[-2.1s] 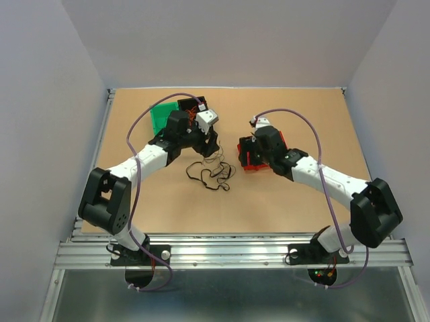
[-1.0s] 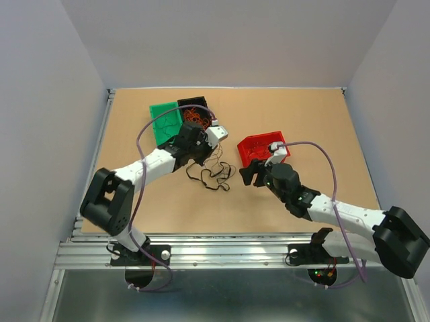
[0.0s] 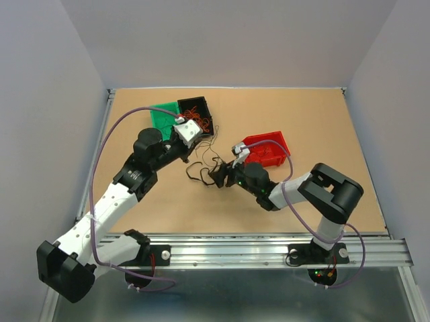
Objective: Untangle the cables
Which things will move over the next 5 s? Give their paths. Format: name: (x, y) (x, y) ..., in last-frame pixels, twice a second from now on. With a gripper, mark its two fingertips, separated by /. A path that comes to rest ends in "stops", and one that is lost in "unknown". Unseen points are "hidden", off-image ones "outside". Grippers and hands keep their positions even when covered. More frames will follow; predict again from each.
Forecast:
thin black cable: (209, 148) (175, 134) (164, 122) (168, 124) stops
thin grey-brown cable: (216, 166) (228, 169) (211, 179) (210, 180) (210, 180) (210, 180) (210, 180) (210, 180) (211, 179) (220, 179) (240, 165)
robot's left gripper: (201, 137)/(201, 137) (154, 117)/(154, 117) (151, 116)/(151, 116) (161, 118)/(161, 118) (164, 110)/(164, 110) (169, 119)/(169, 119) (165, 127)/(173, 127) (162, 117)/(179, 121) (180, 120)/(198, 131) (186, 124)/(202, 137) (190, 128)/(205, 143)
robot's right gripper: (210, 172)/(220, 166) (227, 160)/(227, 160) (217, 168)/(221, 166) (211, 177)/(224, 168) (212, 174)/(225, 166) (212, 173)/(225, 165) (214, 171)/(227, 164) (221, 170)/(233, 166) (222, 172)/(230, 170) (232, 173)/(232, 173) (244, 162)/(244, 162)

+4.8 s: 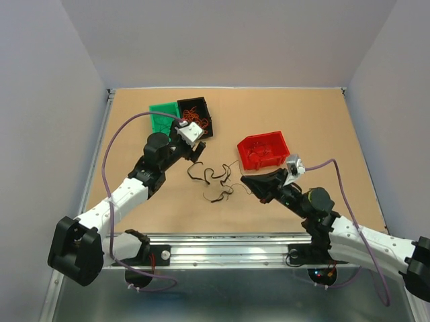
thin grey-brown cable: (231, 182) (253, 139) (261, 135) (268, 131) (269, 136) (262, 147) (261, 150) stops
robot's right gripper: (241, 177)/(241, 177) (253, 117)/(253, 117) (255, 100)/(255, 100) (278, 91)/(278, 91) (265, 118)/(265, 118) (257, 149)/(257, 149) (250, 140)/(250, 140) (254, 154)/(254, 154) (250, 142)/(260, 139) (261, 155)/(273, 153) (269, 170)/(280, 171)

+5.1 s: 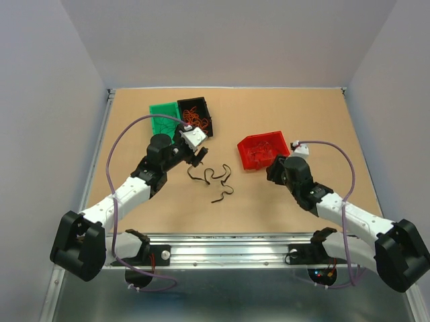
robot's left gripper: (194, 133)/(208, 148) (195, 134)/(208, 149) (195, 134)/(208, 149) (195, 134)/(208, 149) (195, 134)/(208, 149) (195, 135)/(208, 150) (198, 137)/(210, 153) (194, 135)/(208, 150) (169, 123)/(188, 133) (171, 124)/(189, 134) (174, 124)/(192, 135)
robot's right gripper: (267, 168)/(277, 169) (265, 162)/(273, 164) (268, 161)/(275, 163) (271, 161)/(271, 161) (266, 145)/(266, 145) (265, 146)/(265, 146) (262, 143)/(268, 143) (241, 154)/(262, 150) (218, 180)/(238, 175) (209, 179)/(223, 175) (209, 176)/(227, 170)

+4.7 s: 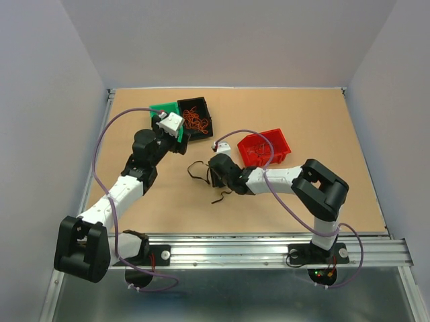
thin grey-brown cable: (261, 149) hidden hidden hidden hidden (261, 144) (253, 118) (228, 110) (194, 125) (168, 110) (168, 112)
robot's left gripper: (171, 124)/(190, 134) (177, 125)/(194, 137) (179, 127)/(196, 139) (179, 127)/(196, 139) (179, 127)/(196, 139) (180, 127)/(196, 140) (184, 129)/(200, 142) (172, 121)/(191, 135) (108, 119)/(128, 115) stops
robot's right gripper: (213, 177)/(221, 175) (212, 163)/(231, 157) (243, 142)/(257, 137) (245, 155)/(255, 150) (255, 151)/(255, 151) (255, 147)/(255, 147) (253, 101)/(253, 101) (230, 81)/(230, 81) (183, 107)/(183, 107) (163, 96)/(163, 96) (155, 83)/(155, 83)

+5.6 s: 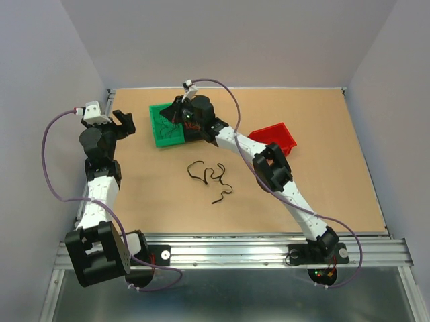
thick black cable: (212, 179) (212, 179) (212, 179) (212, 179) (211, 180) (211, 180) (210, 181) (209, 183) (217, 185) (229, 175) (249, 144)
thin black cable: (167, 125) (168, 125) (170, 124) (172, 124) (173, 126) (172, 130) (172, 134) stops
thin grey-brown cable: (167, 125) (168, 125) (170, 124) (172, 124) (173, 126) (172, 130) (172, 134) stops
green bin: (167, 124) (169, 123) (170, 123) (171, 123) (171, 125) (171, 129) (172, 132) stops
black bin: (196, 119) (196, 117) (197, 115) (198, 115) (197, 123) (197, 132) (197, 142) stops
orange cable: (196, 120) hidden hidden (198, 116) (198, 124) (198, 135) (198, 145) stops
robot's left gripper: (110, 117)/(130, 113) (116, 119)/(135, 116) (130, 114)/(150, 114) (158, 119)/(171, 121) (169, 124)/(175, 126) (169, 129)/(176, 131) (159, 117)/(173, 120) (161, 118)/(175, 122) stops
robot's right gripper: (161, 112)/(161, 112) (174, 124)/(174, 124) (172, 126)/(180, 124) (205, 150)/(223, 144) (231, 165)/(250, 160) (225, 182)/(244, 175) (213, 180)/(231, 171) (199, 181)/(217, 171) (207, 177)/(207, 177) (228, 166)/(228, 166) (249, 121)/(249, 121)

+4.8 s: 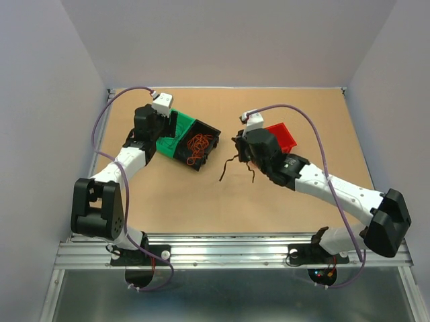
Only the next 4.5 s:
thick black cable: (239, 160) (261, 126) (266, 147) (270, 149) (270, 147) (267, 147) stops
robot's left gripper: (161, 119)/(175, 123) (162, 119)/(177, 123) (165, 120)/(179, 125) (173, 122)/(187, 130) (202, 138)/(212, 151) (207, 146)/(216, 159) (206, 145)/(215, 159) (205, 145)/(214, 158) (201, 143)/(211, 155) (179, 129)/(193, 138)
robot's right gripper: (237, 143)/(237, 143) (258, 111)/(258, 111) (268, 138)/(268, 138) (278, 137)/(278, 137) (275, 134)/(275, 134) (267, 140)/(267, 140) (267, 146)/(271, 145) (262, 130)/(278, 130) (253, 145)/(263, 144) (256, 150)/(257, 150)

